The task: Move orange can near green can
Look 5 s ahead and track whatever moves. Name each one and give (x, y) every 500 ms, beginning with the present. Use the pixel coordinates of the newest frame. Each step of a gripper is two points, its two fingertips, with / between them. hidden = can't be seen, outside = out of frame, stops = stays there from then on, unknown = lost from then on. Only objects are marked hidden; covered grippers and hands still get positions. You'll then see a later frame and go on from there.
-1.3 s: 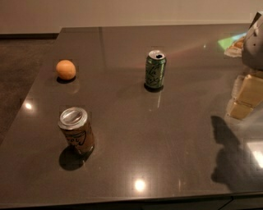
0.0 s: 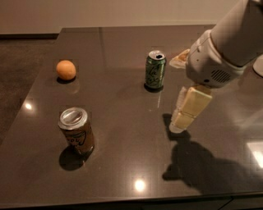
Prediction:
orange soda can: (77, 130) (77, 130) (77, 130) (77, 130) (77, 130) (78, 130) (78, 130) (92, 116) (113, 99) (136, 86) (156, 87)
robot gripper: (174, 130)/(171, 63) (142, 140)/(143, 72) (113, 151)/(120, 83) (94, 155)/(105, 87) (75, 160)/(91, 92) (61, 158)/(79, 97) (59, 141)/(72, 106) (74, 123)/(86, 93) (96, 102)/(109, 77) (122, 86)/(135, 65) (143, 83)/(158, 66)

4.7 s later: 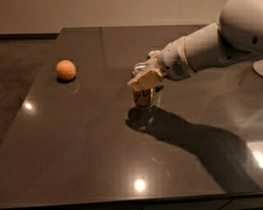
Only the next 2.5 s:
orange soda can: (143, 85) (159, 86) (164, 84) (166, 81) (166, 81) (166, 84)
robot gripper: (129, 84)/(143, 64) (146, 82)/(161, 65) (152, 80)/(167, 64) (155, 78)/(170, 62) (153, 79)/(169, 61) (150, 94)/(172, 57)

